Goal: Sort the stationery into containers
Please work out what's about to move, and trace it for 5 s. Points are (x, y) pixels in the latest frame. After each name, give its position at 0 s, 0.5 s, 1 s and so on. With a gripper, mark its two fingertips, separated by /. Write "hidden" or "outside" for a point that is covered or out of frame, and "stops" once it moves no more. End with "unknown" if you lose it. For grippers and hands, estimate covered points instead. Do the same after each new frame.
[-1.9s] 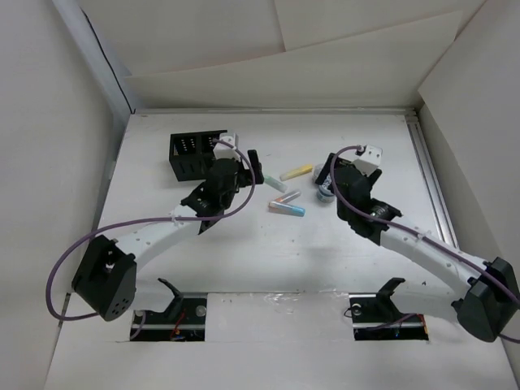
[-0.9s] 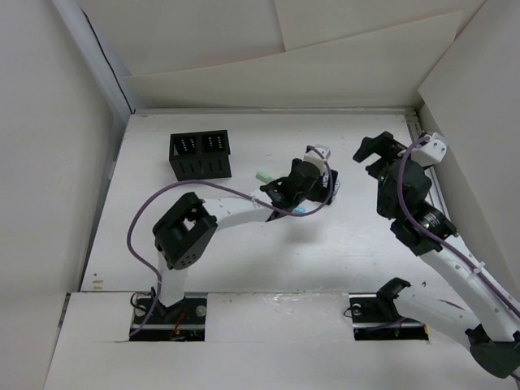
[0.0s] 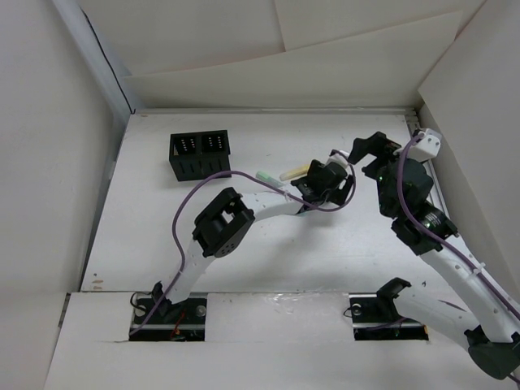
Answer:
robot's left gripper: (318, 183)/(341, 194) (321, 188)/(337, 195) (293, 158)/(313, 161) (185, 136)/(200, 125) (176, 139)/(191, 128) (174, 140)/(189, 130) (174, 141)/(189, 131) (173, 147)/(189, 137) (170, 148)/(193, 135) (258, 141)/(283, 140) (315, 170)/(340, 180)
robot's right gripper: (358, 139)/(387, 151) (356, 141)/(385, 153) (361, 142)/(389, 153) (347, 152)/(348, 152) (335, 153)/(346, 155) (334, 153)/(347, 156) (333, 152)/(348, 156) (334, 152)/(349, 155) (331, 151)/(352, 156) (357, 150)/(366, 153) (364, 145)/(389, 157)

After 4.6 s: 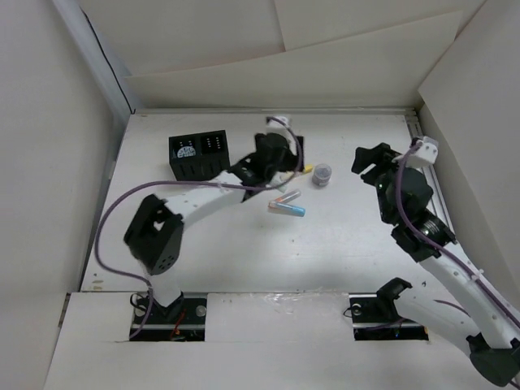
clear paper clip jar: (322, 175) hidden hidden hidden hidden hidden hidden hidden hidden (184, 145) (184, 145)
robot's left gripper: (275, 153)/(301, 155) (314, 168)/(339, 178) (315, 169)/(338, 178) (318, 174)/(332, 180) (271, 119)/(289, 118) (178, 145)/(192, 135) (176, 145)/(189, 135) (171, 149)/(191, 135) (197, 128)/(210, 120) (287, 157)/(306, 162) (300, 154)/(320, 166)
robot's right gripper: (359, 147)/(377, 155) (362, 146)/(387, 157) (357, 147)/(383, 158) (356, 148)/(382, 158) (359, 147)/(384, 157) (345, 154)/(358, 157) (341, 154)/(359, 158) (339, 154)/(357, 159) (344, 157)/(348, 158) (353, 155)/(355, 155) (353, 150)/(370, 157)

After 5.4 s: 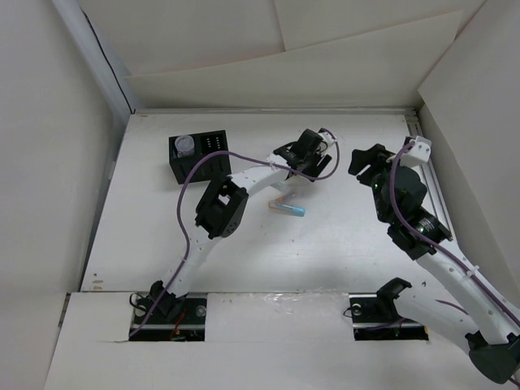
yellow highlighter: hidden hidden hidden hidden (266, 124) hidden hidden hidden hidden hidden (220, 152)
robot's left gripper: (301, 163)/(314, 174) (302, 166)/(312, 174) (304, 165)/(309, 170) (298, 153)/(303, 157) (280, 105)/(286, 106) (207, 109)/(213, 107) (199, 114)/(206, 111) (201, 120)/(207, 117) (196, 131)/(210, 125) (216, 124)/(226, 120) (247, 166)/(263, 161)
robot's right gripper: (355, 150)/(372, 156) (353, 150)/(370, 156) (352, 151)/(369, 156) (352, 151)/(369, 156) (353, 150)/(370, 156) (351, 151)/(368, 156) (349, 150)/(366, 156) (348, 150)/(365, 156) (348, 150)/(365, 156) (354, 153)/(356, 153) (347, 151)/(361, 155)

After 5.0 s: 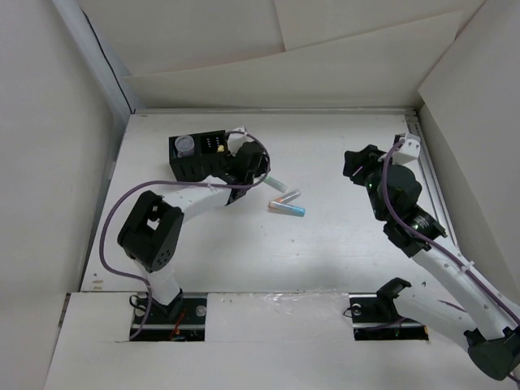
robot's left gripper: (247, 166)/(263, 161) (256, 173)/(271, 168) (259, 175)/(272, 170) (265, 167)/(272, 164) (264, 167)/(274, 165) (266, 168)/(272, 168) (253, 128)/(259, 126) (188, 99)/(193, 96) (188, 113)/(194, 110) (190, 121)/(195, 119) (193, 129)/(199, 127)

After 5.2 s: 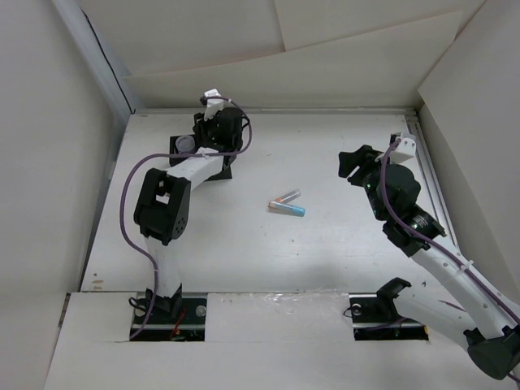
orange highlighter: (284, 199) (284, 199) hidden hidden hidden (285, 201) (285, 200) (279, 195) (261, 173) (231, 143) hidden
robot's left gripper: (194, 128)/(202, 125) (203, 123)/(215, 118) (288, 168)/(298, 170) (296, 194)/(309, 202) (294, 190)/(303, 196) (292, 187)/(300, 192) (290, 185)/(297, 189) (287, 183)/(292, 185) (255, 157)/(261, 158) (226, 119)/(232, 117) (192, 106)/(197, 104)

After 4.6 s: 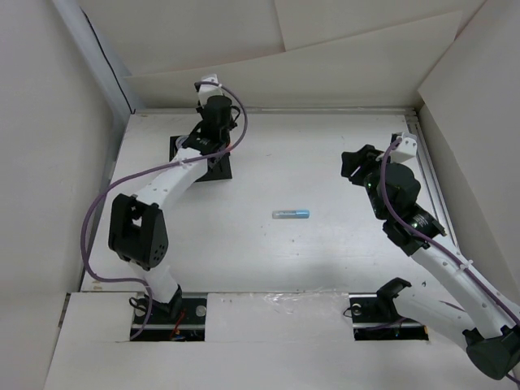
orange highlighter: (225, 138) hidden hidden hidden hidden hidden (210, 149) stops
blue highlighter: (291, 214) (291, 214) (291, 214) (291, 214) (291, 214) (291, 214) (291, 214) hidden hidden hidden (248, 154)
robot's left gripper: (219, 115)/(225, 114) (190, 108)/(196, 106) (191, 115)/(197, 113) (198, 120)/(203, 118) (190, 127)/(204, 120) (268, 138)/(277, 139) (293, 196)/(306, 208) (296, 207)/(308, 220) (301, 210)/(305, 215) (281, 185)/(287, 188) (227, 112)/(233, 110)

